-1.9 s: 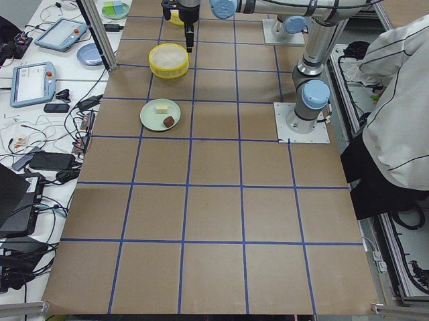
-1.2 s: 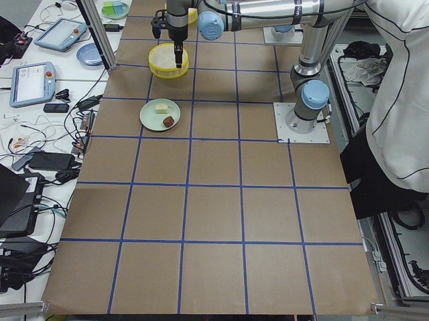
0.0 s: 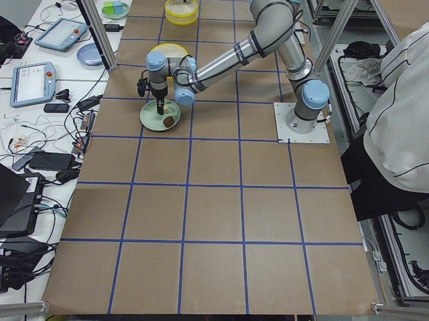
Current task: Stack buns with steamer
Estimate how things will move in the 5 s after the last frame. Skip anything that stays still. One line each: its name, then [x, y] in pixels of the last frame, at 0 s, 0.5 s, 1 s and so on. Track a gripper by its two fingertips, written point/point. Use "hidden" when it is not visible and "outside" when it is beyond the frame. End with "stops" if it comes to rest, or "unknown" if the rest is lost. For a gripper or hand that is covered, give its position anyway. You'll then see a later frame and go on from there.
pale yellow bun: [162, 108] [157, 104] [157, 88] [159, 69] [165, 65] [170, 61] [172, 62] hidden hidden hidden hidden
yellow steamer tier: [182, 11] [182, 10] [182, 7] [182, 3] [181, 4] [181, 6] [181, 9] [177, 19] [172, 32] [169, 41] [168, 48]
left gripper: [160, 114]/[161, 108] [156, 108]/[157, 103] [155, 91]/[156, 86] [158, 71]/[159, 67] [164, 67]/[164, 62] [170, 63]/[170, 58] [171, 61]/[171, 56] [165, 76]/[166, 70] [157, 101]/[158, 95] [159, 115]/[160, 109] [165, 124]/[167, 117]
right gripper: outside outside outside outside outside outside outside outside [176, 27]/[177, 23] [176, 31]/[176, 28] [175, 37]/[176, 34]

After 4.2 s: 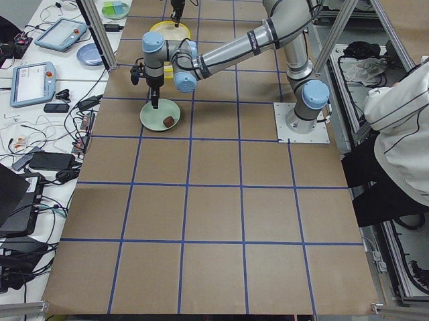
brown bun: [168, 122] [168, 122] [168, 121] [164, 114] [160, 107] [162, 88] [166, 67] [170, 48] [172, 52] [174, 55] [174, 55]
yellow steamer tier: [170, 37] [169, 44] [168, 50] stops
left gripper: [155, 109]/[156, 103] [161, 118]/[162, 111] [167, 125]/[169, 119] [163, 118]/[164, 112] [159, 110]/[160, 105] [162, 91]/[162, 86] [166, 70]/[166, 65] [170, 50]/[170, 46] [172, 54]/[172, 49] [173, 58]/[174, 52] [172, 65]/[172, 59]
right gripper: [176, 27]/[177, 23] [176, 33]/[176, 30] [175, 39]/[176, 35] [175, 40]/[176, 36] [175, 41]/[176, 37] outside outside outside outside outside outside

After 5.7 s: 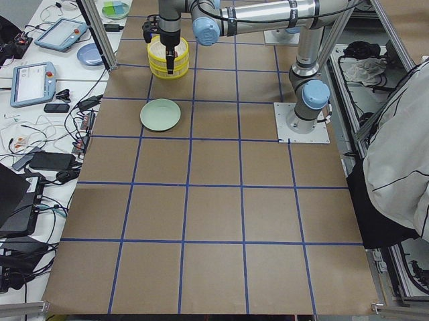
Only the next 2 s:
left gripper: [170, 74]/[170, 69] [173, 72]/[173, 67] [177, 69]/[177, 65] [179, 68]/[179, 63] [181, 68]/[181, 63]

